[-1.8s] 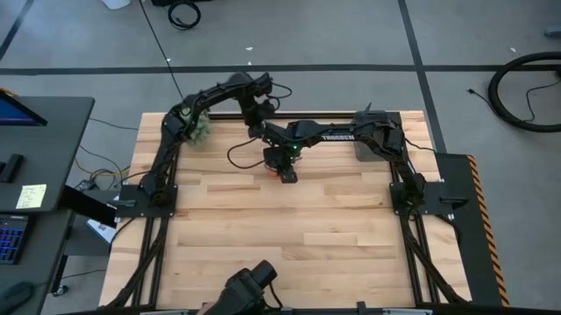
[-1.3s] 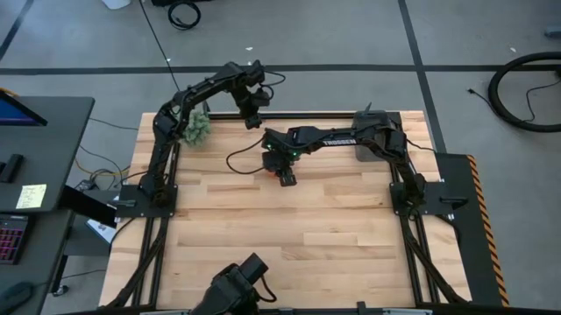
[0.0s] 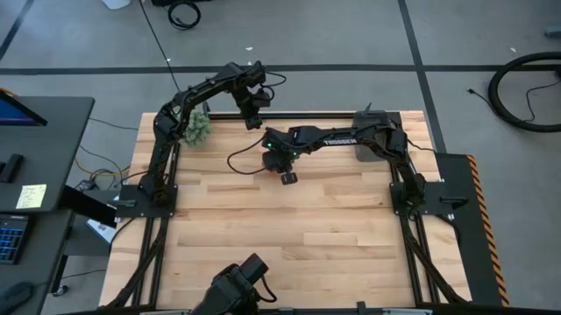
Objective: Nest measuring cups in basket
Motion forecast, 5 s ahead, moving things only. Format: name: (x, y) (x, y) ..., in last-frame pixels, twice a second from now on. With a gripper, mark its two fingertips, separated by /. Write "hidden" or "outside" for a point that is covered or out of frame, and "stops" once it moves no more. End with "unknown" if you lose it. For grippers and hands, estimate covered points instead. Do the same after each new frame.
orange measuring cup: (273, 163) (261, 151) (240, 136) stops
light blue measuring cup: hidden (265, 155) (245, 137) (244, 138) (244, 138) (244, 138) (244, 138) (243, 138) (244, 138) hidden hidden
green measuring cup: hidden (268, 157) (249, 138) stops
robot's left gripper: (259, 128)/(259, 129) (259, 128)/(259, 129) (258, 128)/(259, 130) (250, 115)/(250, 117) (235, 106)/(236, 108) (227, 101)/(228, 102) (228, 117)/(229, 118) (228, 125)/(229, 126) (232, 127)/(233, 128) (233, 128)/(234, 129) (238, 131)/(239, 132)
robot's right gripper: (279, 172)/(277, 168) (282, 175)/(282, 174) (285, 174)/(285, 173) (281, 163)/(281, 163) (271, 133)/(271, 130) (268, 127)/(268, 120) (260, 131)/(260, 123) (254, 137)/(253, 131) (248, 151)/(247, 145) (247, 152)/(246, 145) (246, 145)/(246, 139)

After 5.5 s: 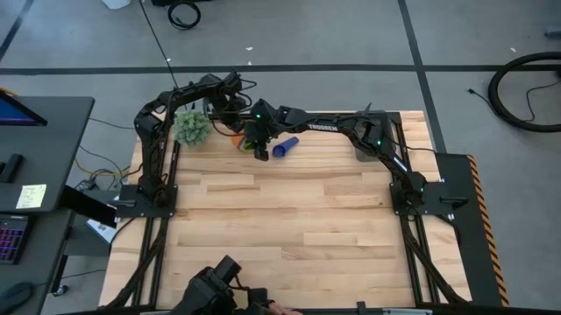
orange measuring cup: (243, 139) (243, 140) (245, 143) (251, 143) (255, 144) stops
robot's left gripper: (239, 134)/(240, 135) (241, 136)/(242, 137) (242, 142)/(242, 142) (245, 153)/(245, 153) (236, 149)/(236, 150) (239, 140)/(239, 141) (239, 137)/(239, 137) (241, 135)/(241, 135) (241, 134)/(242, 135) (244, 132)/(244, 132) (246, 132)/(246, 132)
robot's right gripper: (247, 146)/(247, 140) (247, 147)/(247, 141) (248, 144)/(248, 138) (251, 142)/(251, 136) (249, 136)/(249, 130) (267, 135)/(267, 129) (273, 136)/(274, 130) (272, 137)/(273, 132) (270, 139)/(271, 134) (263, 132)/(264, 127) (265, 130)/(267, 125)

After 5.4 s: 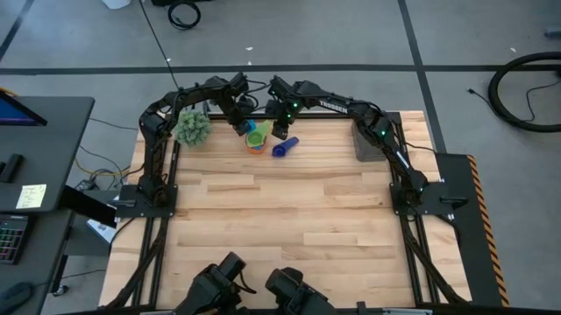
robot's left gripper: (246, 132)/(246, 132) (247, 132)/(247, 132) (247, 132)/(248, 132) (248, 135)/(248, 135) (250, 142)/(250, 142) (253, 142)/(254, 142) (250, 141)/(250, 141) (243, 131)/(243, 132) stops
robot's right gripper: (274, 133)/(275, 129) (266, 130)/(267, 126) (274, 134)/(276, 131) (270, 136)/(272, 133) (266, 132)/(268, 129) (261, 130)/(262, 126) (270, 130)/(271, 126) (282, 148)/(281, 144) (279, 155)/(278, 150) (283, 156)/(282, 151) (282, 160)/(281, 156)

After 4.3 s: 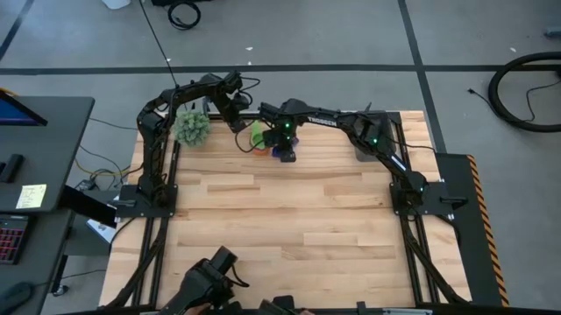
dark blue measuring cup: (284, 147) (284, 147) (283, 148) hidden hidden hidden hidden hidden hidden hidden (261, 136)
robot's left gripper: (240, 129)/(241, 130) (240, 129)/(241, 129) (240, 129)/(241, 129) (240, 129)/(241, 129) (240, 130)/(240, 130) (238, 132)/(238, 132) (234, 127)/(234, 128) (232, 122)/(232, 122) (232, 122)/(232, 122) (232, 122)/(232, 122) (241, 130)/(241, 131)
robot's right gripper: (281, 159)/(280, 154) (283, 157)/(282, 152) (281, 161)/(281, 156) (283, 163)/(282, 158) (283, 158)/(283, 157) (280, 145)/(280, 145) (265, 146)/(265, 146) (265, 149)/(265, 148) (265, 146)/(262, 142) (263, 133)/(262, 129) (270, 124)/(270, 122)

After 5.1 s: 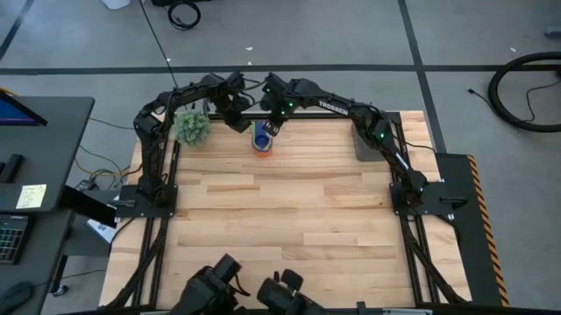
robot's left gripper: (242, 132)/(242, 132) (243, 135)/(243, 135) (248, 133)/(248, 133) (251, 135)/(252, 135) (257, 134)/(257, 134) (256, 134)/(256, 134) (257, 134)/(257, 135) (261, 135)/(261, 135) (249, 134)/(249, 134) (260, 136)/(260, 136) (266, 140)/(266, 141)
robot's right gripper: (270, 125)/(271, 125) (269, 121)/(269, 121) (269, 126)/(269, 126) (265, 125)/(265, 125) (264, 125)/(264, 124) (270, 121)/(270, 121) (271, 128)/(272, 128) (267, 127)/(267, 127) (276, 126)/(276, 125) (276, 129)/(276, 129) (285, 132)/(285, 132)

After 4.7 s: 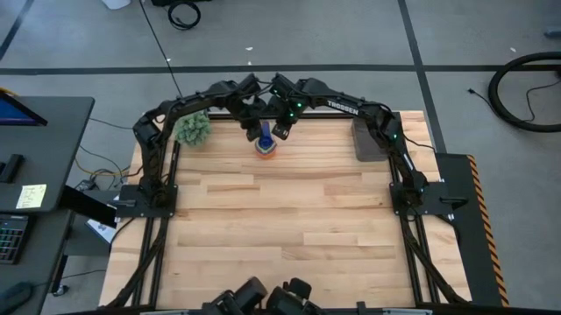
orange measuring cup: (266, 147) (266, 147) (266, 148) (264, 151) (253, 154) (249, 157) stops
light blue measuring cup: (266, 143) (266, 143) (266, 144) (264, 146) (254, 150) (250, 152) stops
green measuring cup: (266, 140) (266, 140) (266, 141) (264, 144) (255, 148) (250, 151) stops
dark blue measuring cup: (265, 137) (265, 137) (265, 139) (263, 141) (254, 145) (250, 148) stops
robot's left gripper: (265, 138)/(265, 138) (264, 144)/(264, 144) (265, 150)/(265, 150) (260, 149)/(260, 149) (248, 148)/(248, 148) (248, 142)/(248, 143) (254, 130)/(254, 130) (255, 128)/(255, 129) (254, 130)/(254, 130) (249, 127)/(250, 130) (246, 129)/(247, 134)
robot's right gripper: (277, 130)/(277, 129) (294, 135)/(294, 135) (299, 132)/(299, 132) (299, 132)/(299, 132) (302, 131)/(302, 131) (307, 127)/(307, 127) (335, 110)/(335, 109) (362, 110)/(362, 109) (355, 137)/(355, 137) stops

